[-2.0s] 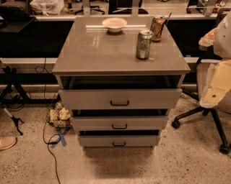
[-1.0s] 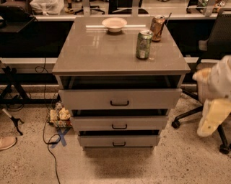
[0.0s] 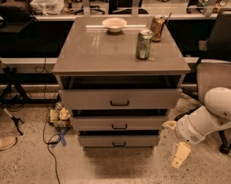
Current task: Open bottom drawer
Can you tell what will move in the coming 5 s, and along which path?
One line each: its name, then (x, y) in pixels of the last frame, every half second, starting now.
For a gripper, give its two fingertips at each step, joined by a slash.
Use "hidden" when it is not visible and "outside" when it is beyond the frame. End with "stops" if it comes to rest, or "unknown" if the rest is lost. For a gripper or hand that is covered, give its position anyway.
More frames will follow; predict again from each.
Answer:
robot gripper with yellow fingers: (163, 125)/(175, 166) (164, 127)/(175, 167) (164, 130)/(174, 168) (162, 134)/(170, 169) (157, 138)/(164, 171) (156, 138)/(163, 171) (152, 137)/(160, 171) (145, 137)/(155, 168) (138, 137)/(148, 167) (137, 135)/(143, 164) (138, 135)/(143, 164)

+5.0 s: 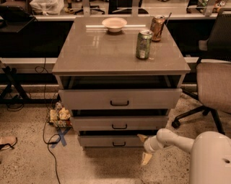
robot gripper with yellow fingers: (138, 135)/(143, 164) (138, 133)/(142, 161) (137, 132)/(139, 157) (136, 132)/(137, 153) (136, 133)/(135, 148) (137, 136)/(137, 145) (137, 138)/(137, 147) (137, 138)/(137, 148) (137, 139)/(137, 148) (137, 136)/(138, 157) (138, 133)/(139, 161)

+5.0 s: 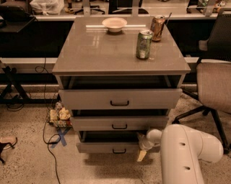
gray drawer with black handle: (119, 143) (119, 143) (119, 144) (119, 146) (119, 149) stops
robot gripper with yellow fingers: (138, 133)/(139, 161) (139, 136)/(140, 164) (140, 140)/(140, 162) (141, 144)/(140, 160) (141, 150)/(141, 162) (141, 152)/(140, 164) (142, 155)/(141, 167) (142, 154)/(141, 167) (142, 153)/(141, 170) (143, 150)/(142, 174) (142, 150)/(143, 179)

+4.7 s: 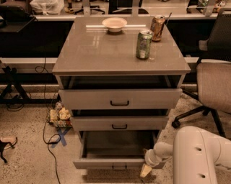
gray drawer with black handle: (119, 151) (119, 151) (119, 151) (119, 153) (119, 155) (119, 157) stops
robot gripper with yellow fingers: (144, 149)/(142, 176) (141, 151)/(144, 180) (140, 154)/(143, 180) (139, 159)/(142, 176) (139, 164)/(141, 176) (140, 167)/(142, 178) (141, 167)/(143, 178) (141, 168)/(144, 179) (141, 169)/(144, 180) (142, 167)/(146, 181) (145, 162)/(154, 183)

